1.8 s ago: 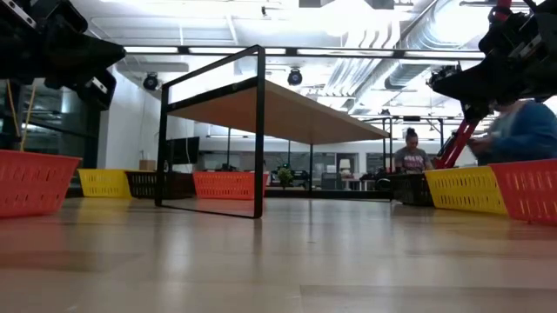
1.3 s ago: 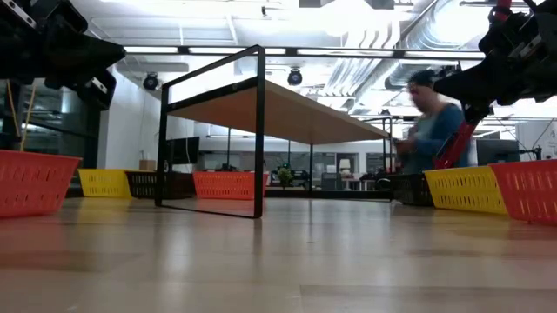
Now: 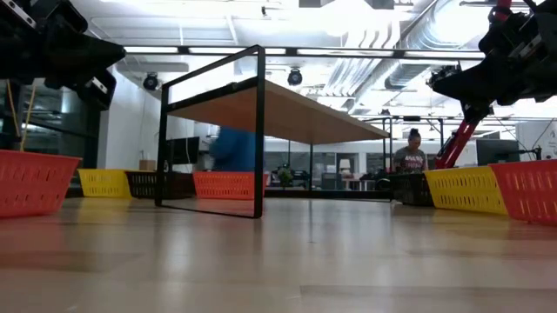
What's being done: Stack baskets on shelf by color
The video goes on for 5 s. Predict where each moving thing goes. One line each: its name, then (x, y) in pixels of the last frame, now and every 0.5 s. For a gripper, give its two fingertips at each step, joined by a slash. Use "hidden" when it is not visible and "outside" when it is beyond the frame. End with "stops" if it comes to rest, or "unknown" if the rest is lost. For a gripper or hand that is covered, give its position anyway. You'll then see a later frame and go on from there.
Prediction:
black plastic basket: (425, 190) (425, 190) (425, 190) (425, 190) (425, 190) (425, 190) (429, 189) (444, 168) (452, 140) (452, 114) (409, 91)
yellow plastic basket: (479, 190) (479, 190) (479, 190) (479, 190) (479, 190) (479, 190) (478, 190) (470, 190) (465, 190) stops
robot's right gripper: (435, 88)/(435, 88) (430, 63)/(430, 63) (421, 84)/(423, 89) (459, 139)/(475, 140) (465, 166)/(483, 163) (464, 181)/(481, 176) (474, 187)/(477, 185) (469, 144)/(469, 144) (461, 117)/(461, 117) (457, 101)/(457, 101) (398, 51)/(398, 51)

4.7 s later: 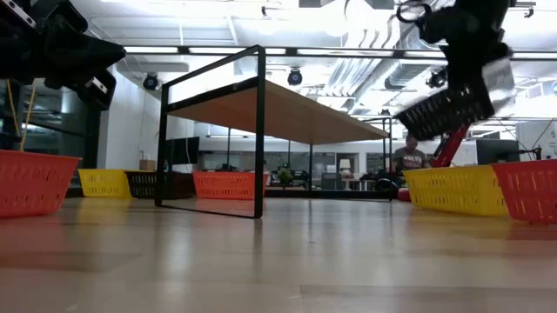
black plastic basket: (452, 103) (380, 82) (333, 86) (331, 108) (335, 110) (336, 110) (337, 110) (337, 110) (337, 110) (342, 110) (352, 112)
robot's right gripper: (450, 97)/(450, 97) (376, 38)/(376, 38) (365, 82)/(365, 82) (364, 107)/(365, 107) (364, 107)/(370, 110) (363, 88)/(377, 95) (313, 30)/(318, 34) (289, 64)/(289, 65) (290, 93)/(290, 93) (296, 104)/(296, 104) (301, 105)/(301, 105)

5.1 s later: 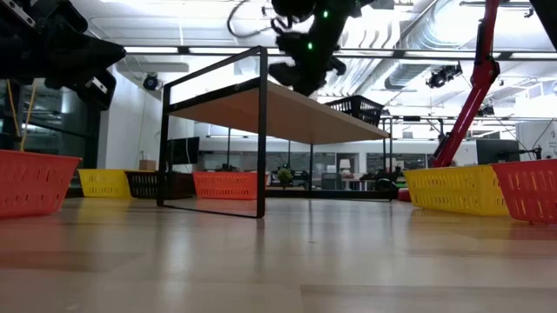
black plastic basket: (160, 184) (160, 184) (160, 184) (160, 184) (160, 184) (160, 184) (161, 184) (164, 183) (167, 144) (216, 77) (260, 55)
robot's left gripper: (125, 53)/(124, 53) (125, 53)/(124, 53) (125, 53)/(124, 52) (150, 62)/(150, 61) (148, 123)/(152, 124) (143, 163)/(137, 170) (151, 174)/(142, 183) (141, 177)/(140, 178) (148, 137)/(148, 137) (186, 81)/(186, 81) (251, 53)/(251, 53)
robot's right gripper: (295, 102)/(295, 102) (339, 88)/(339, 88) (365, 26)/(365, 26) (370, 42)/(370, 42) (368, 43)/(368, 43) (368, 46)/(368, 46) (368, 46)/(368, 46) (368, 45)/(368, 45) (368, 43)/(368, 43) (368, 33)/(368, 33) (368, 34)/(368, 34)

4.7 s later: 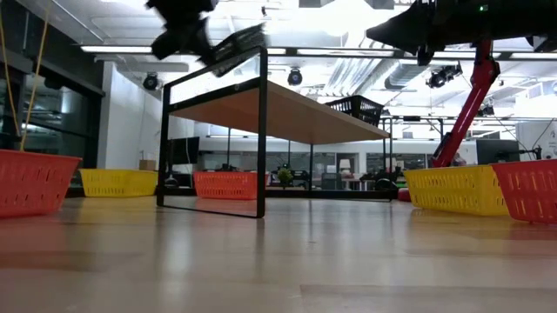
black plastic basket: (235, 50) (276, 58) (317, 66) (342, 74) (346, 90) (350, 107) stops
robot's left gripper: (213, 58)/(213, 58) (274, 62)/(274, 62) (310, 72)/(310, 72) (307, 77)/(306, 78) (309, 75)/(304, 81) (303, 62)/(296, 71) (262, 12)/(262, 12) (223, 17)/(223, 17) outside (77, 41)/(16, 7) (9, 142)/outside
robot's right gripper: (368, 32)/(368, 32) (367, 36)/(367, 36) (367, 37)/(367, 37) (367, 38)/(367, 38) (367, 39)/(367, 39) (369, 20)/(369, 20) (358, 29)/(358, 29) (357, 30)/(357, 30) (357, 35)/(357, 35) (358, 51)/(358, 51) (360, 58)/(360, 58)

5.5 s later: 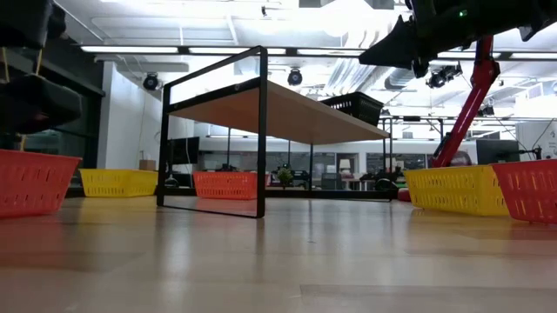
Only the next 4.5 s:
black plastic basket: hidden hidden hidden (296, 4) (321, 23) (335, 57) (331, 79) (333, 82) (340, 94) (346, 103)
robot's left gripper: outside (7, 130)/(5, 129) outside outside (302, 30)/(302, 30) (313, 62)/(313, 62) (304, 75)/(304, 75) (307, 81)/(307, 81) (309, 79)/(312, 78) (306, 78)/(314, 73)
robot's right gripper: (360, 59)/(360, 59) (360, 59)/(360, 59) (361, 59)/(361, 59) (375, 29)/(375, 29) (377, 26)/(377, 26) (377, 26)/(377, 26) (376, 28)/(376, 28) stops

